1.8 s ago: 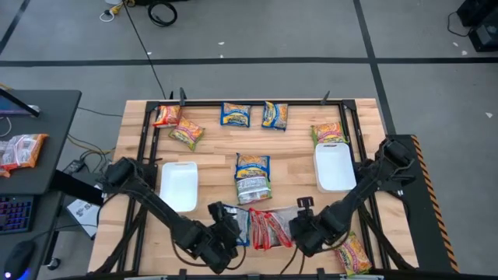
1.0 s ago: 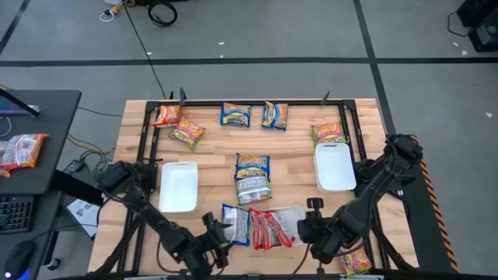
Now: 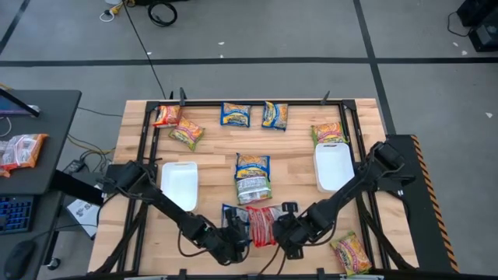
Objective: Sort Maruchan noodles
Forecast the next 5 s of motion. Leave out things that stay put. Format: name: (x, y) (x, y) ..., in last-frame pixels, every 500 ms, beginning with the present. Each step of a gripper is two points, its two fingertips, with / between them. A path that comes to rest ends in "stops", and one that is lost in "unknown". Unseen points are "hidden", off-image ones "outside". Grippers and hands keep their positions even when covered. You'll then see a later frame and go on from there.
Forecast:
red noodle packet: (167, 117) (167, 117) (167, 117) (167, 117) (167, 117) (169, 122) (183, 126) (202, 128) (210, 134) stops
pink and green noodle packet: (187, 133) (187, 133) (187, 133) (187, 133) (187, 133) (189, 134) (206, 139) (230, 142) (237, 141) (241, 140) (241, 140)
white plastic tray: (277, 224) (275, 220) (273, 216) (273, 213) (273, 213) (274, 219) (276, 228) stops
red noodle packet: (254, 227) (252, 223) (250, 218) (249, 215) (249, 215) (251, 218) (254, 221) stops
red noodle packet: (265, 226) (262, 222) (260, 217) (259, 215) (260, 215) (262, 219) (265, 226) stops
red noodle packet: (275, 225) (273, 220) (271, 216) (270, 213) (271, 213) (273, 219) (276, 228) stops
robot's left gripper: (253, 224)/(256, 238) (238, 211)/(242, 225) (207, 154)/(216, 168) (176, 122)/(186, 130) (162, 109)/(173, 115) (165, 117)/(169, 118) (191, 126)/(192, 126) (183, 114)/(183, 114) (193, 138)/(194, 138) (210, 148)/(210, 148) (197, 136)/(197, 144)
robot's right gripper: (279, 236)/(278, 227) (275, 219)/(274, 210) (268, 190)/(268, 182) (266, 183)/(267, 175) (276, 190)/(277, 182) (288, 202)/(288, 196) (296, 188)/(295, 182) (303, 185)/(302, 180) (313, 198)/(311, 192) (305, 187)/(304, 181) (302, 187)/(301, 177)

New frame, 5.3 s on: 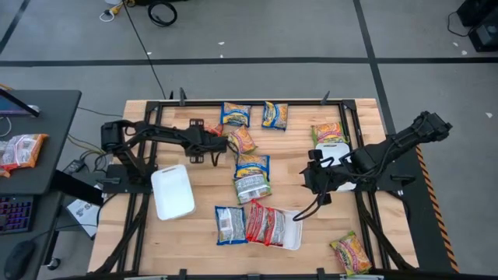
red noodle packet: (213, 134) (213, 134) (222, 133) (234, 131) (245, 127) (253, 119) (260, 109) (268, 98) (267, 87) (265, 87) (265, 101)
robot's left gripper: (197, 130)/(197, 144) (199, 129)/(201, 143) (207, 136)/(208, 140) (231, 140)/(232, 141) (244, 136)/(245, 136) (249, 132)/(250, 133) (253, 124)/(254, 125) (263, 109)/(264, 110) (263, 102)/(265, 103) (267, 106)/(268, 107) (269, 110)/(271, 113)
robot's right gripper: (302, 185)/(300, 174) (303, 187)/(300, 176) (299, 185)/(297, 174) (278, 175)/(281, 164) (260, 161)/(265, 154) (252, 146)/(258, 137) (256, 132)/(262, 123) (270, 116)/(275, 106) (265, 107)/(274, 94) (265, 103)/(271, 93) (266, 103)/(269, 97)

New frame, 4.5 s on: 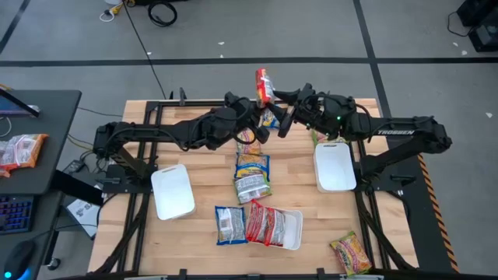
red noodle packet: (265, 87) (265, 101) (266, 115) (267, 128) (271, 203) (280, 234) (283, 232) (284, 232) (288, 237) (291, 238) (294, 239)
robot's left gripper: (267, 106)/(268, 107) (269, 110)/(271, 113) (247, 110)/(254, 120) (201, 125)/(206, 137) (202, 154)/(204, 166) (196, 161)/(198, 173) (204, 162)/(206, 175) (214, 183)/(213, 195) stops
robot's right gripper: (265, 103)/(271, 93) (266, 103)/(269, 97) (269, 109)/(270, 107) (271, 125)/(271, 125) (276, 195)/(276, 196) (282, 227)/(283, 227) (286, 225)/(287, 225) (287, 231)/(287, 231) (288, 234)/(288, 234) (294, 238)/(294, 238) (301, 237)/(303, 237)

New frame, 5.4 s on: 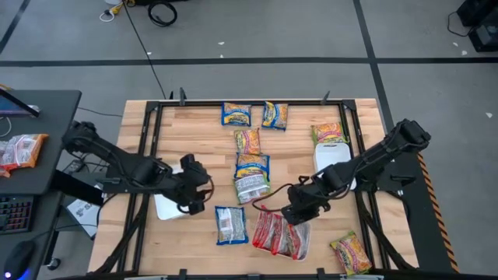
red noodle packet: (296, 240) (296, 240) (296, 240) (296, 240) (296, 240) (296, 240) (296, 240) (296, 240) (296, 240) (293, 238) (280, 232)
pink and green noodle packet: (247, 142) (247, 142) (247, 142) (247, 142) (247, 142) (247, 142) (247, 142) (249, 139) (256, 128) stops
blue and white noodle packet: (231, 226) (231, 226) (231, 226) (231, 226) (231, 226) (231, 226) (232, 224) (232, 208) (221, 171) stops
green and white noodle packet: (252, 187) (252, 187) (252, 187) (252, 187) (252, 187) (252, 187) (252, 187) (252, 181) (248, 166) stops
blue and yellow noodle packet: (253, 166) (253, 166) (253, 166) (253, 166) (253, 166) (253, 166) (253, 166) (257, 162) (275, 150) stops
white plastic tray: (283, 236) (284, 236) (284, 236) (284, 236) (284, 236) (284, 236) (284, 236) (284, 236) (284, 236) (281, 235) (268, 230)
red noodle packet: (261, 227) (261, 227) (261, 227) (261, 227) (261, 227) (261, 227) (261, 227) (261, 227) (261, 227) (259, 226) (247, 223)
red noodle packet: (272, 233) (272, 233) (272, 233) (272, 233) (272, 233) (272, 233) (272, 233) (272, 233) (272, 233) (270, 232) (257, 227)
red noodle packet: (282, 236) (282, 236) (282, 236) (282, 236) (282, 236) (282, 236) (282, 236) (282, 236) (282, 236) (280, 235) (267, 229)
robot's left gripper: (211, 177)/(214, 189) (212, 180)/(216, 191) (216, 198)/(220, 208) (222, 217)/(227, 224) (223, 228)/(223, 229) (231, 249)/(231, 249) (231, 246)/(231, 247) (237, 215)/(237, 216) (241, 191)/(241, 191) (241, 220)/(242, 220) (245, 237)/(245, 238)
robot's right gripper: (295, 226)/(300, 224) (295, 215)/(302, 208) (325, 222)/(320, 207) (335, 221)/(330, 206) (336, 215)/(332, 200) (339, 214)/(333, 200) (338, 211)/(334, 197) (338, 209)/(333, 195) (347, 231)/(342, 218) (321, 248)/(318, 235) (292, 228)/(293, 216)

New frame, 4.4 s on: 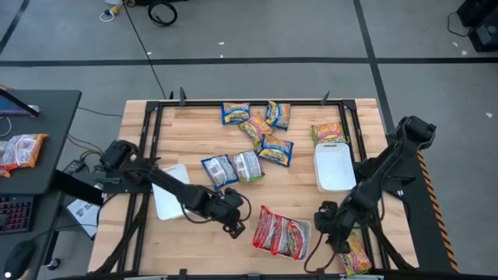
red noodle packet: (296, 240) (283, 233) (270, 226) (261, 221) (265, 221) (265, 221) (265, 221) (268, 220) stops
white plastic tray: (284, 236) (271, 231) (257, 225) (247, 221) (251, 221) (251, 221) (252, 221) (254, 220) stops
red noodle packet: (261, 227) (249, 224) (237, 220) (228, 218) (231, 217) (232, 216) stops
red noodle packet: (272, 233) (260, 228) (247, 224) (237, 220) (241, 220) (242, 220) (243, 220) stops
red noodle packet: (282, 236) (270, 230) (257, 225) (248, 221) (251, 221) (252, 221) (253, 221) stops
robot's left gripper: (239, 217)/(239, 218) (249, 236)/(249, 236) (219, 219)/(220, 219) (217, 221)/(217, 221) (224, 219)/(224, 219) (223, 219)/(223, 219) (224, 220)/(224, 220) (226, 219)/(226, 220) (219, 210)/(219, 210) (220, 180)/(221, 181) (226, 154)/(234, 161)
robot's right gripper: (326, 245)/(323, 232) (299, 234)/(300, 222) (270, 221)/(272, 210) (265, 214)/(265, 200) (255, 211)/(255, 199) (258, 223)/(257, 211) (261, 209)/(261, 208) (265, 202)/(265, 202) (261, 205)/(261, 205) (267, 183)/(267, 182) (277, 163)/(277, 158)

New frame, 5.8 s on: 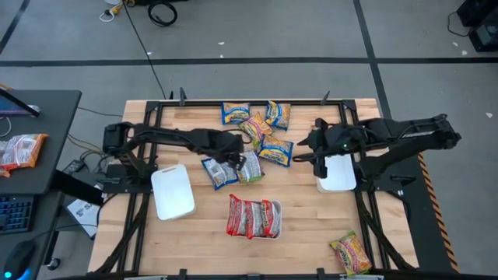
blue and white noodle packet: (220, 171) (221, 171) (223, 169) (226, 157) (233, 143) (236, 144) (249, 144) (250, 152) (250, 155) (254, 155) (257, 139)
robot's left gripper: (224, 158)/(234, 163) (208, 174)/(219, 178) (212, 173)/(222, 175) (219, 159)/(220, 159) (222, 139)/(222, 139) (227, 148)/(227, 148) (240, 140)/(240, 140) (242, 152)/(241, 152) (242, 152)/(241, 152) (244, 142)/(242, 141) (219, 90)/(214, 89)
robot's right gripper: (296, 157)/(297, 145) (295, 150)/(297, 138) (295, 151)/(297, 139) (298, 152)/(299, 140) (291, 152)/(289, 139) (274, 133)/(276, 119) (268, 158)/(266, 140) (253, 161)/(251, 143) (250, 150)/(250, 141) (256, 151)/(256, 147) (261, 135)/(262, 131)

